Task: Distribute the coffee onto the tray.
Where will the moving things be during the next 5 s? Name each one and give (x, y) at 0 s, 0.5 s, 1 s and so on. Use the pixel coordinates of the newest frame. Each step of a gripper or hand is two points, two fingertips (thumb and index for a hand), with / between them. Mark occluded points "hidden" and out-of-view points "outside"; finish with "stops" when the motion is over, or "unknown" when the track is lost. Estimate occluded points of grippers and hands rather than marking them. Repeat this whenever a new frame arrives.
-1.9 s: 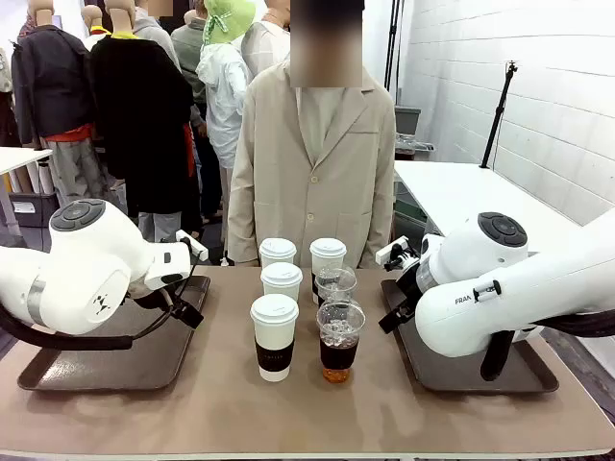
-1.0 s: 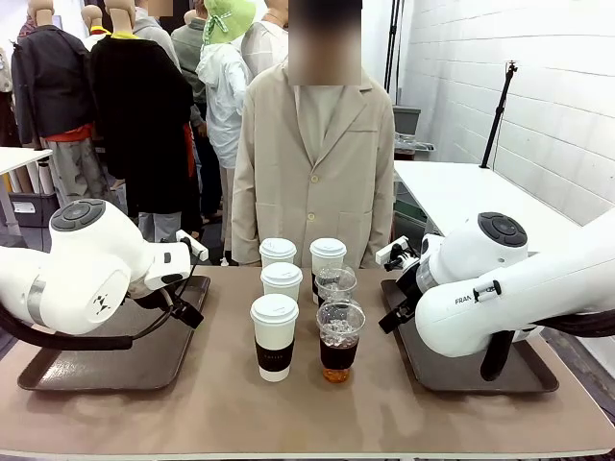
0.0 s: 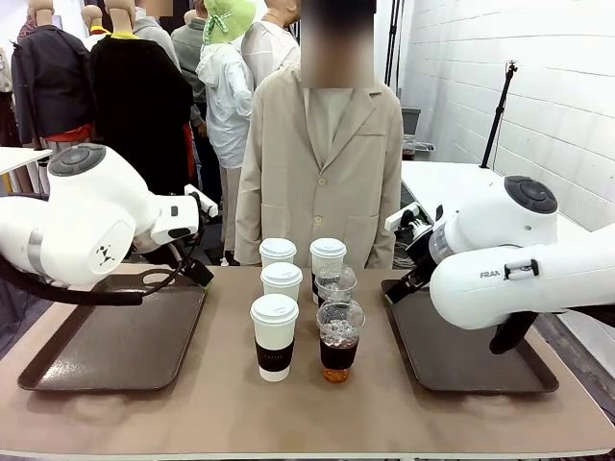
white lidded coffee cup: (281, 302) (281, 302) (281, 302) (281, 302) (281, 302) (281, 302) (281, 302) (281, 302) (280, 300) (276, 288) (250, 256)
hand on the left: outside outside outside outside outside (206, 230)/(195, 235) (279, 248)/(258, 268) (293, 263)/(287, 289) (291, 265)/(289, 290) (284, 251)/(281, 275) (260, 216)/(251, 234)
robot's left gripper: (208, 287)/(179, 267) (204, 265)/(176, 246) (191, 243)/(166, 227) (182, 228)/(158, 213) (178, 219)/(153, 206) stops
robot's right gripper: (419, 280)/(389, 299) (419, 253)/(391, 273) (422, 237)/(397, 253) (439, 225)/(415, 239) (441, 226)/(417, 239) (442, 225)/(419, 237) (442, 225)/(419, 237) (442, 227)/(419, 239) (440, 229)/(422, 247) (430, 244)/(420, 269) (429, 246)/(419, 271)

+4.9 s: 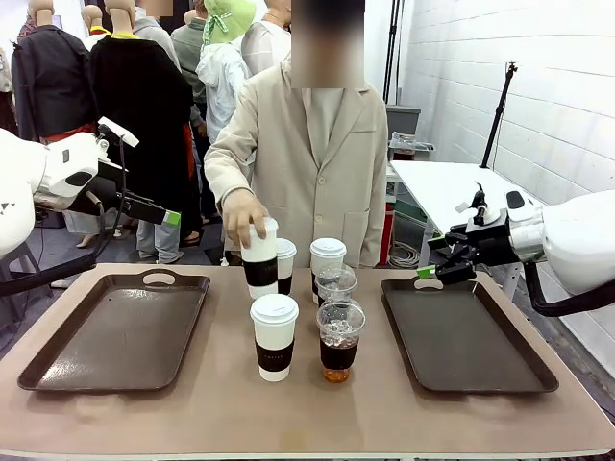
white lidded coffee cup: (259, 258) (210, 246) (159, 248) (119, 271) (98, 290) (92, 302) stops
hand on the left: (269, 217)/(263, 237) (224, 212)/(202, 221) (177, 219)/(140, 225) (140, 247)/(95, 251) (122, 270)/(71, 265) (119, 284)/(62, 268) (210, 252)/(185, 254) outside outside outside (258, 268)/(252, 280)
robot's right gripper: (429, 247)/(419, 272) (422, 235)/(415, 260) (404, 221)/(404, 247) (392, 249)/(392, 274) (385, 265)/(386, 289) (378, 286)/(382, 312) (378, 294)/(383, 321) (378, 294)/(383, 321) (376, 303)/(381, 329) (365, 316)/(370, 341) (356, 325)/(361, 350)

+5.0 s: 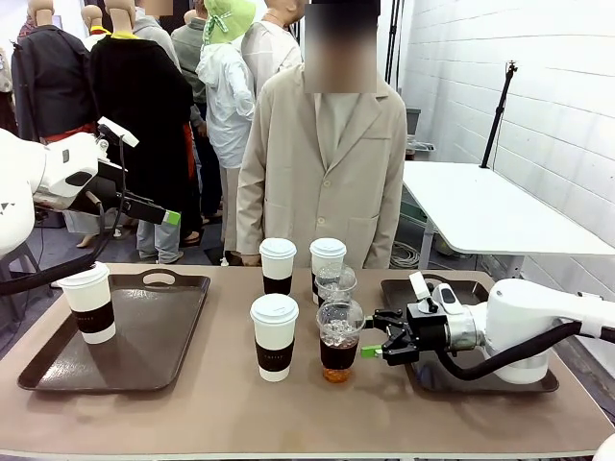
white lidded coffee cup: (275, 337) (275, 337) (275, 337) (275, 337) (274, 332) (269, 313) (240, 262) (187, 250) (141, 252) (111, 272) (108, 276)
clear iced coffee cup: (339, 341) (339, 341) (339, 341) (339, 341) (339, 341) (339, 341) (339, 341) (339, 341) (343, 337) (363, 324) (415, 295)
hand on the left: (258, 268)/(252, 280) (239, 246)/(230, 258) (245, 246)/(221, 257) (278, 270)/(248, 284) (293, 282)/(271, 301) (286, 270)/(272, 290) (254, 219)/(241, 233) (206, 215)/(180, 224) (162, 226)/(125, 230) (131, 252)/(87, 252) (128, 255)/(81, 251)
robot's right gripper: (356, 325)/(361, 350) (350, 331)/(356, 356) (343, 336)/(349, 362) (335, 338)/(343, 365) (335, 337)/(342, 364) (334, 336)/(342, 363) (334, 335)/(341, 362) (332, 336)/(339, 358) (332, 336)/(338, 356) (349, 321)/(359, 343) (409, 293)/(416, 310)

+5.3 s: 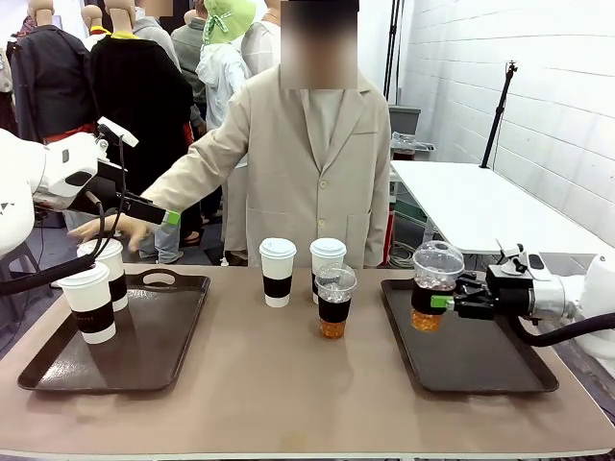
white lidded coffee cup: (278, 272) (278, 272) (278, 272) (278, 272) (278, 272) (278, 272) (278, 272) (274, 269) (252, 258) (231, 246) (199, 253)
clear iced coffee cup: (433, 285) (436, 293) (437, 305) (438, 318) (440, 330) (440, 335) (442, 337) stops
hand on the left: (133, 249)/(81, 239) outside outside outside outside (258, 271)/(249, 282) (276, 249)/(256, 258) (291, 226)/(259, 233) (270, 220)/(241, 228) (249, 214)/(223, 223) (218, 226)/(189, 231)
robot's right gripper: (426, 284)/(431, 300) (429, 280)/(433, 296) (428, 290)/(434, 306) (430, 313)/(439, 331) (431, 329)/(441, 348) (431, 333)/(440, 354) (433, 334)/(443, 357) (446, 332)/(455, 354) (465, 340)/(474, 361) (473, 338)/(481, 359) (473, 339)/(481, 360)

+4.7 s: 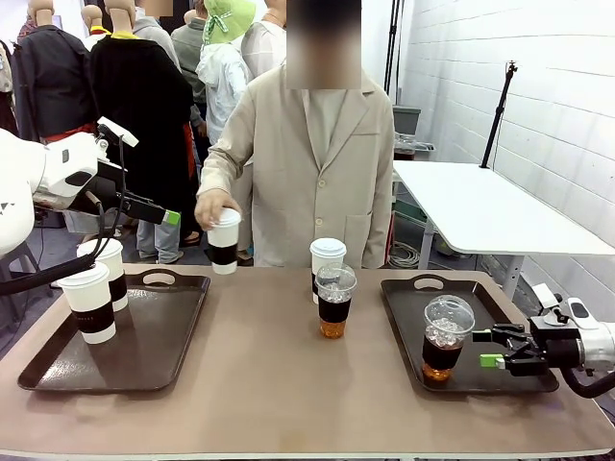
white lidded coffee cup: (223, 241) (183, 260) (153, 284) (143, 299) stops
hand on the left: (240, 211)/(216, 221) (203, 236)/(171, 237) (175, 261)/(135, 260) (167, 274)/(124, 277) (168, 276)/(126, 277) (227, 268)/(205, 273) (267, 265)/(260, 274) (261, 269)/(255, 280) outside (265, 272)/(258, 282) (264, 271)/(256, 282)
robot's right gripper: (473, 339)/(481, 360) (473, 339)/(481, 360) (492, 327)/(500, 347) (495, 291)/(502, 304) (499, 266)/(502, 274) (480, 255)/(480, 265) (471, 239)/(476, 253) (443, 230)/(452, 247) (428, 232)/(438, 249) stops

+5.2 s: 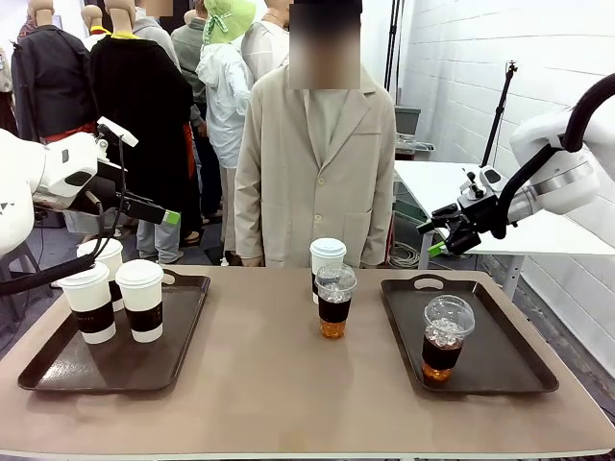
white lidded coffee cup: (327, 272) (327, 272) (327, 272) (327, 272) (327, 270) (327, 268) (318, 263) (268, 248) (218, 232) (188, 253) (159, 274)
hand on the left: (262, 271)/(255, 281) (277, 250)/(266, 261) (292, 229)/(276, 241) (307, 208)/(287, 221) (318, 223)/(300, 234) (329, 239)/(312, 247) (328, 247)/(312, 253) (282, 228)/(260, 234) (236, 208)/(209, 214) (208, 232)/(174, 235) (180, 255)/(140, 255)
robot's right gripper: (419, 233)/(428, 252) (405, 242)/(414, 263) (402, 252)/(412, 272) (402, 251)/(413, 271) (397, 257)/(408, 277) (389, 261)/(401, 280) (394, 261)/(405, 280) (396, 263)/(407, 282) (395, 263)/(406, 282) (379, 261)/(392, 279) (365, 266)/(377, 284)

